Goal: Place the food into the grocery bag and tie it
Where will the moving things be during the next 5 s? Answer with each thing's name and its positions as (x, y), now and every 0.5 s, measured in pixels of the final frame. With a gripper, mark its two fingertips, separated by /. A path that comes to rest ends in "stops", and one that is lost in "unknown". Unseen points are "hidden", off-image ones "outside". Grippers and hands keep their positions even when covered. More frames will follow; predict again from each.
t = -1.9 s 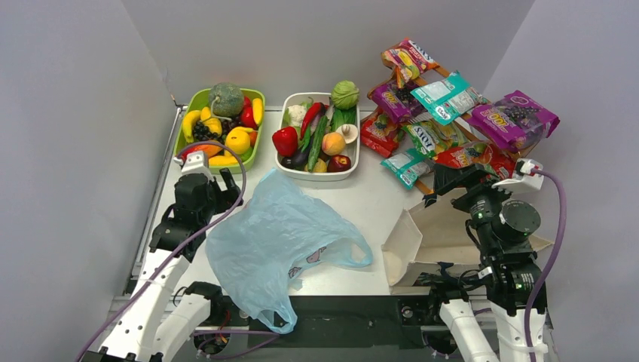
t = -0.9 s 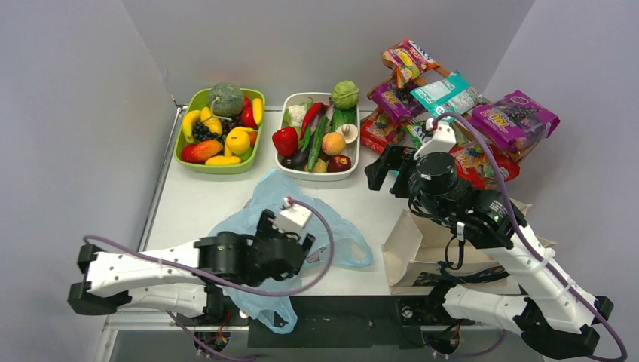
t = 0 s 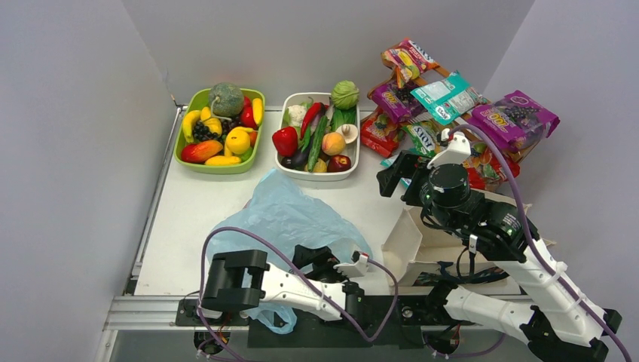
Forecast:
light blue plastic bag: (279, 245) (277, 239) (278, 233) (282, 233) (283, 239) (283, 242) (292, 235) (298, 234) (302, 235) (299, 226) (285, 223)
robot's left gripper: (298, 245)/(314, 261) (288, 235)/(290, 237) (289, 219)/(291, 220) (286, 210)/(287, 211) (287, 212)/(289, 213) (269, 214)/(296, 224) (290, 240)/(320, 250) (294, 246)/(321, 248) (294, 248)/(327, 246) (287, 247)/(290, 247) (256, 231)/(259, 231)
robot's right gripper: (379, 174)/(415, 180) (378, 176)/(414, 181) (365, 181)/(399, 184) (341, 195)/(375, 193) (335, 221)/(361, 214) (334, 203)/(336, 202) (332, 196)/(334, 196) (345, 196)/(347, 196) (347, 199)/(350, 200) (356, 198)/(358, 198) (339, 214)/(341, 214)

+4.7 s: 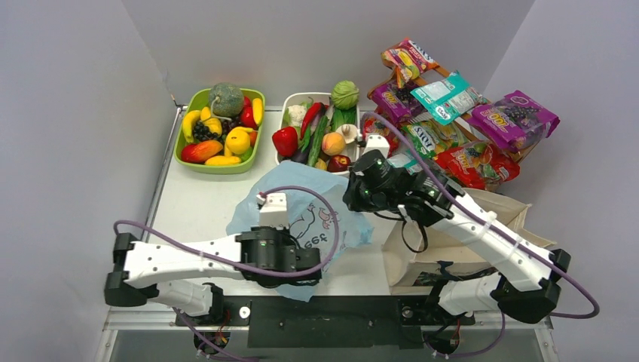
light blue plastic bag: (298, 222) (274, 224) (254, 229) (250, 230) (245, 226) (249, 223) stops
green cucumber: (318, 141) (318, 141) (318, 141) (317, 141) (317, 142) (316, 143) (316, 143) (316, 143) (317, 158) (319, 188) (319, 215)
robot's left gripper: (275, 239)/(277, 239) (249, 234)/(251, 234) (241, 246)/(244, 246) (233, 245)/(235, 245) (244, 241)/(246, 241) stops
robot's right gripper: (345, 199)/(347, 198) (338, 222)/(340, 222) (276, 184)/(278, 184) (292, 185)/(317, 176) (317, 161)/(340, 163) (309, 154)/(327, 159) (309, 149)/(324, 155) (311, 153)/(318, 156) (314, 139)/(322, 141) (320, 162)/(329, 162) (328, 237)/(336, 233)

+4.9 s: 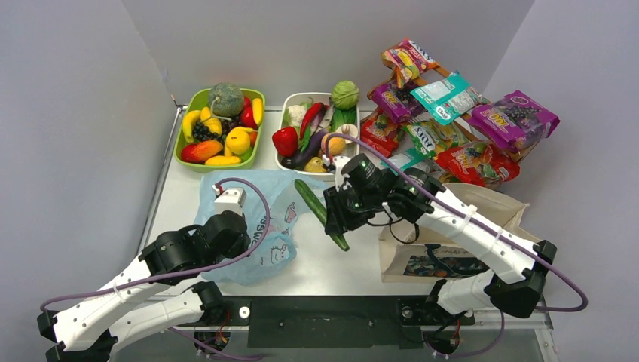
green cucumber: (321, 214) (300, 220) (281, 222) (277, 214) (274, 213) (272, 215) stops
robot's right gripper: (328, 231)/(336, 227) (308, 246)/(315, 241) (280, 230)/(288, 225) (279, 217)/(285, 211) (263, 211)/(282, 193) (269, 215)/(290, 197) (280, 188)/(309, 173) (321, 149)/(351, 147) (332, 135)/(360, 139) (326, 141)/(352, 147) (326, 138)/(349, 147)

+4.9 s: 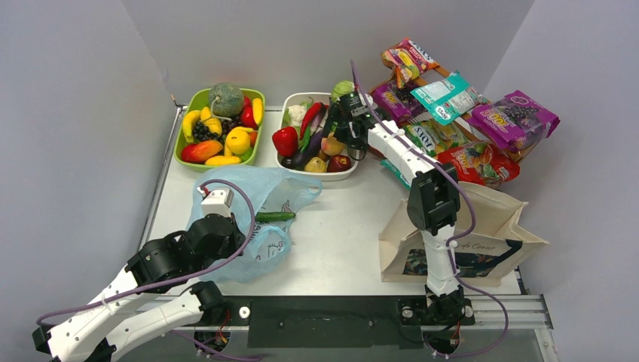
orange peach: (332, 144) (330, 144) (328, 143) (331, 143) (332, 142) (324, 152) (302, 179) (279, 202) (265, 234) (265, 228) (262, 227)
robot's left gripper: (242, 237)/(244, 237) (242, 236)/(243, 236) (242, 236)/(243, 236) (242, 236)/(244, 236) (243, 236)/(244, 236) (243, 236)/(245, 236) (243, 236)/(245, 236) (243, 235)/(244, 235) (242, 236)/(244, 236) (242, 236)/(244, 236) (242, 219)/(243, 218)
robot's right gripper: (326, 137)/(350, 146) (330, 143)/(341, 147) (326, 142)/(338, 145) (322, 140)/(347, 147) (328, 139)/(346, 144) (329, 140)/(339, 143) (321, 150)/(332, 151) (281, 200)/(292, 199) (249, 207)/(273, 207) (277, 206)/(304, 203) (301, 217)/(328, 223)

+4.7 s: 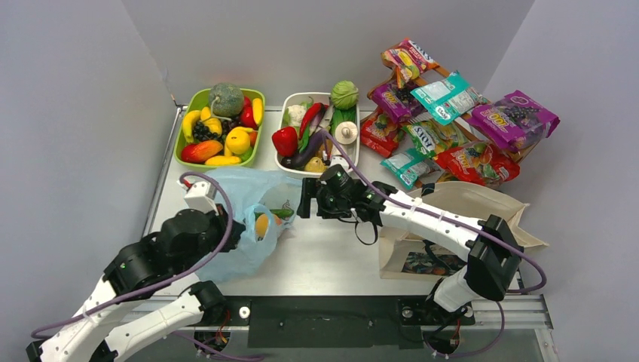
light blue plastic bag: (247, 220) (249, 223) (252, 226) (255, 226) (261, 225) (266, 224) (287, 213) (316, 233) (321, 231) stops
green cucumber: (271, 213) (275, 215) (279, 218) (279, 217) (278, 214) (278, 211) (295, 209) (322, 209) (327, 210) stops
orange peach: (260, 225) (265, 229) (270, 232) (268, 230) (262, 225) (256, 219) (281, 224) (322, 225) stops
robot's left gripper: (243, 226)/(245, 226) (245, 226)/(247, 226) (248, 234)/(250, 234) (249, 236)/(250, 236) (246, 238)/(247, 237) (230, 242)/(248, 239) (219, 213)/(245, 209) (220, 208)/(247, 205) (203, 185)/(231, 177) (214, 157)/(240, 150) (221, 144)/(246, 138)
robot's right gripper: (299, 213)/(328, 212) (286, 216)/(311, 226) (302, 214)/(329, 226) (279, 232)/(302, 245) (281, 244)/(282, 245) (301, 228)/(303, 228) (341, 208)/(344, 208) (362, 199)/(365, 199) (360, 198)/(362, 197) (364, 203)/(366, 203) (363, 207)/(365, 207)

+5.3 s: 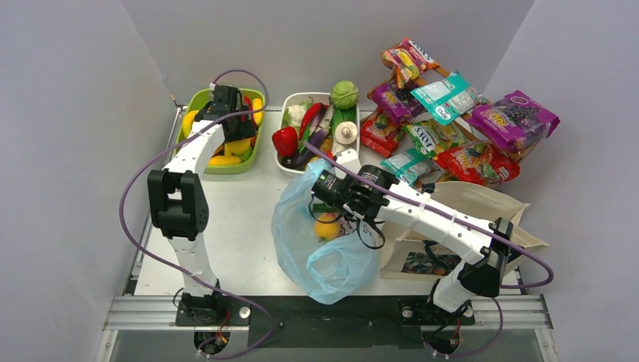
light blue plastic bag: (323, 234) (323, 234) (323, 234) (323, 234) (323, 234) (323, 234) (320, 231) (311, 226) stops
round yellow fruit: (238, 141) (238, 141) (238, 139) (254, 172) (273, 206) (312, 225) (304, 199) (304, 201) (304, 209) (303, 251) (303, 263)
robot's left gripper: (224, 142)/(248, 136) (231, 141)/(244, 138) (227, 141)/(246, 136) (241, 172)/(263, 171) (263, 202)/(277, 207) (301, 220)/(316, 228) (287, 197)/(307, 200) (288, 198)/(308, 201) (289, 199)/(313, 204) (289, 198)/(313, 204) (264, 179)/(291, 184)
robot's right gripper: (361, 209)/(363, 208) (359, 210)/(361, 209) (356, 209)/(358, 208) (354, 209)/(356, 208) (355, 208)/(357, 207) (355, 208)/(357, 207) (358, 211)/(360, 211) (352, 214)/(354, 214) stops

